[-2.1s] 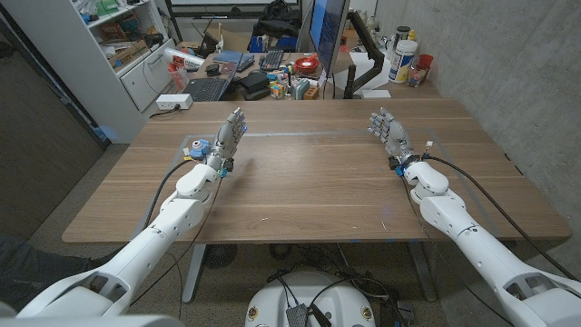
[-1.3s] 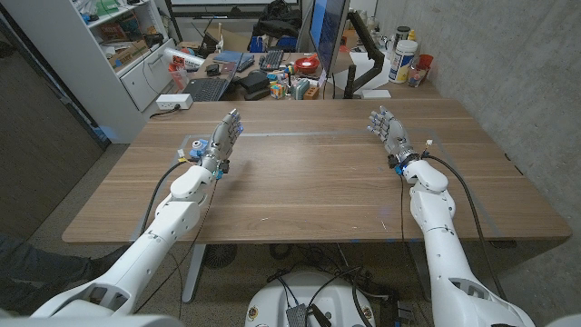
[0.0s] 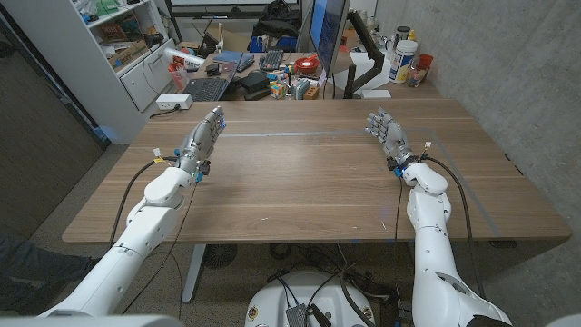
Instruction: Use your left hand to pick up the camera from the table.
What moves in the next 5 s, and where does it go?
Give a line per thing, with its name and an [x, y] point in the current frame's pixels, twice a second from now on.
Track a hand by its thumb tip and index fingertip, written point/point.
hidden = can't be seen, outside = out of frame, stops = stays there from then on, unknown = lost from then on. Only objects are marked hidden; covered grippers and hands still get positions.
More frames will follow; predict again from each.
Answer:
left robot hand: [219, 111]/[220, 106] [209, 111]/[210, 107] [198, 110]/[201, 107] [190, 110]/[193, 106] [185, 109]/[185, 105] [181, 107]/[177, 103] [177, 106]/[169, 101] [174, 105]/[163, 98] [173, 105]/[159, 94] stops

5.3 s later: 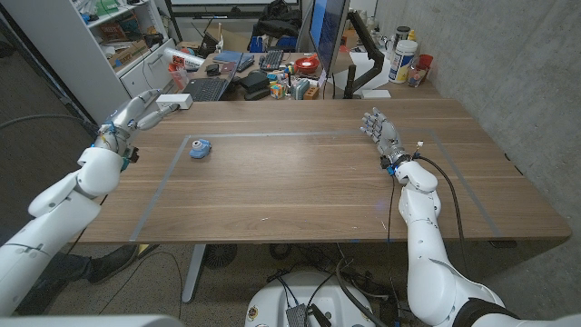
left robot hand: [176, 106]/[161, 91] [174, 108]/[159, 91] [172, 109]/[158, 92] [171, 111]/[157, 93] [168, 114]/[156, 94] [168, 118]/[157, 97] [169, 121]/[159, 99] [170, 123]/[161, 101] [172, 126]/[164, 104] [175, 128]/[168, 106] [185, 130]/[178, 112]

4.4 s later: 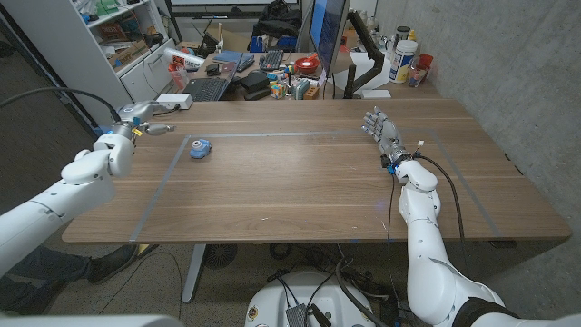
left robot hand: [173, 128]/[166, 105] [183, 130]/[177, 111] [191, 133]/[182, 114] [195, 134]/[188, 118] [200, 137]/[193, 122] [204, 140]/[198, 126] [206, 142]/[202, 129] [207, 144]/[203, 131] [207, 146]/[205, 134] stops

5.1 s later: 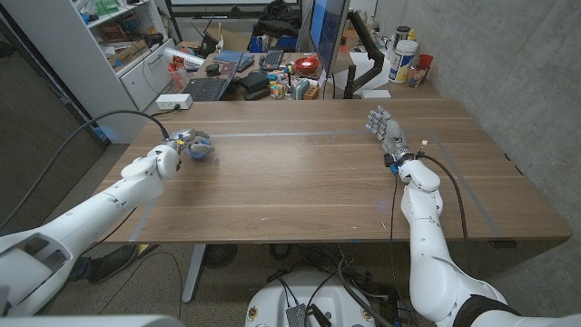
small blue camera: [200, 149] [199, 149] [199, 149] [199, 149] [199, 149] [198, 149] [198, 149] [196, 147] [193, 144] [191, 141] [191, 137]
left robot hand: [207, 148]/[209, 137] [206, 150]/[209, 139] [205, 153]/[210, 142] [205, 154]/[213, 144] [205, 154]/[214, 145] [204, 154]/[214, 146] [203, 154]/[213, 146] [201, 151]/[211, 144] [200, 147]/[210, 141] [199, 143]/[209, 138] [199, 138]/[209, 134]

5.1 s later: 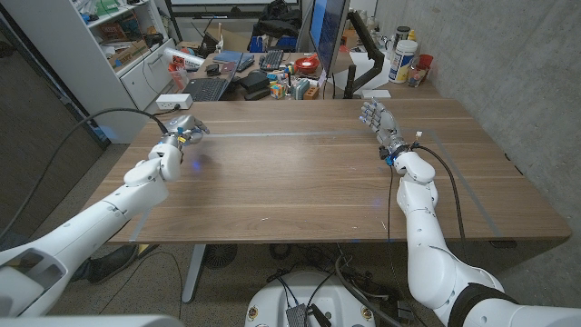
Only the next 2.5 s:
small blue camera: [191, 135] [191, 129] [190, 122] [188, 117] [187, 112] [186, 110]
left robot hand: [199, 137]/[209, 133] [200, 130]/[210, 126] [199, 123]/[209, 119] [197, 119]/[207, 114] [196, 114]/[206, 109] [195, 111]/[205, 106]

